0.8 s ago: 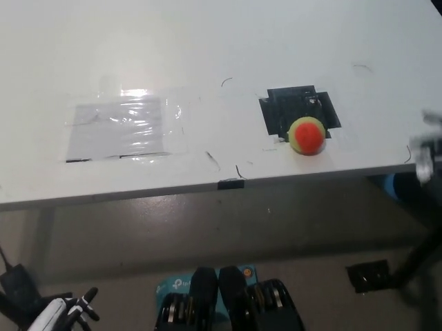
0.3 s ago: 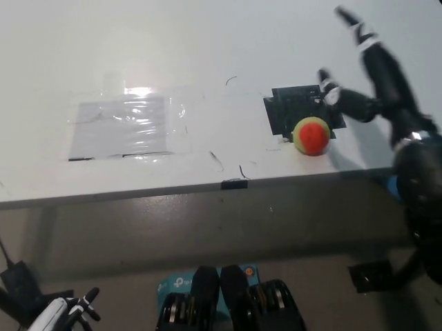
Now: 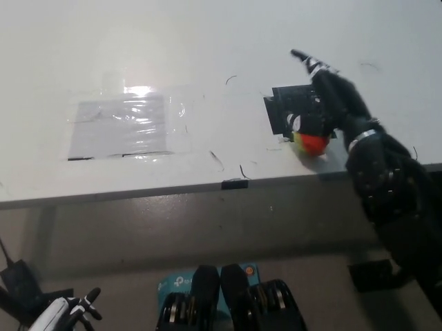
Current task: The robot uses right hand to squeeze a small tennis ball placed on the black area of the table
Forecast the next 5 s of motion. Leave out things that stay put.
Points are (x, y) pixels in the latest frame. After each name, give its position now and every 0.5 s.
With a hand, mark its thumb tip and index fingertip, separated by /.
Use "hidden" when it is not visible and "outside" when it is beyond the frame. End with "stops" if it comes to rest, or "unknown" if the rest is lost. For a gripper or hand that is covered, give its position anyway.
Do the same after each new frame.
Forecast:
orange and yellow tennis ball: (311, 136) (311, 136) (295, 133) (287, 134) (302, 140) (342, 118) (386, 74) (392, 74) (370, 98) (337, 143) (329, 141)
left hand: (98, 290)/(100, 319) (100, 288)/(102, 317) (104, 282)/(106, 308) (107, 278)/(109, 302) (107, 279)/(109, 302) (105, 285)/(107, 309) (103, 289)/(105, 315) (101, 288)/(103, 313) (101, 286)/(104, 309) stops
right hand: (287, 114)/(292, 52) (293, 141)/(306, 94) (275, 138)/(280, 95) (266, 131)/(269, 105) (277, 129)/(287, 124) (316, 101)/(327, 102) (379, 41)/(370, 52) (396, 34)/(376, 49) (364, 66)/(353, 75) (313, 137)/(327, 123) (304, 139)/(307, 99)

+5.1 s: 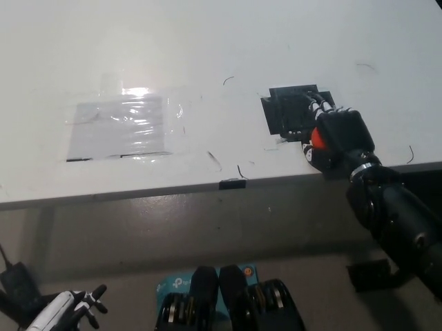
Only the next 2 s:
left hand: (104, 287)/(106, 312) (104, 287)/(105, 313) (101, 291)/(103, 318) (99, 294)/(101, 322) (99, 294)/(100, 323)
right hand: (304, 139)/(305, 94) (290, 134)/(299, 93) (312, 111)/(335, 53) (360, 139)/(385, 96) (423, 226)/(436, 238)

